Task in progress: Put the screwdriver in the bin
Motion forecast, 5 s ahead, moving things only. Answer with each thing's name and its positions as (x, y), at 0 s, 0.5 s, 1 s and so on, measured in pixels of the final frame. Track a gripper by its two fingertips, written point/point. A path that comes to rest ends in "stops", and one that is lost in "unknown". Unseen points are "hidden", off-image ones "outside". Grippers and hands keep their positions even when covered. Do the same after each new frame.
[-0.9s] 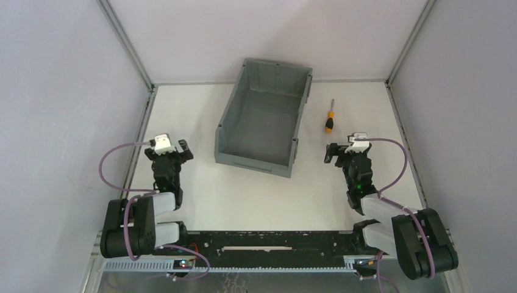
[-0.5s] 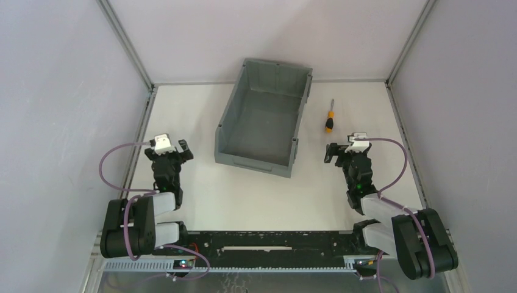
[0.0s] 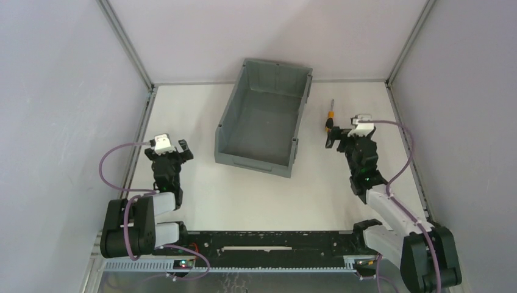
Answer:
orange and black screwdriver: (330, 117) (330, 117) (330, 117) (330, 117) (330, 117) (330, 117) (330, 117) (330, 117) (335, 106) (347, 83) (349, 72)
right gripper: (328, 146)/(357, 146) (329, 126)/(359, 126) (330, 113)/(361, 114) (331, 100)/(363, 101) (329, 101)/(359, 102) (324, 111)/(350, 112) (319, 122)/(341, 123) (325, 124)/(334, 124) (330, 114)/(338, 114) (341, 93)/(350, 93) (343, 84)/(353, 84)

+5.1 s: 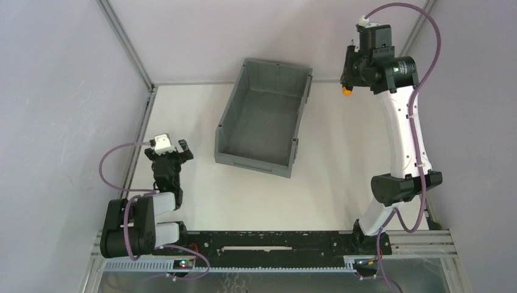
orange and black screwdriver: (349, 70) (303, 79) (288, 89) (278, 106) (272, 128) (271, 135) stops
right gripper: (343, 83)/(352, 83) (298, 91)/(308, 91) (283, 101)/(292, 101) (273, 116)/(282, 116) (268, 136)/(276, 136) (266, 142)/(275, 142) (259, 142)/(282, 142) (254, 135)/(283, 134) (249, 106)/(283, 107) (265, 94)/(299, 95) (308, 89)/(342, 91)

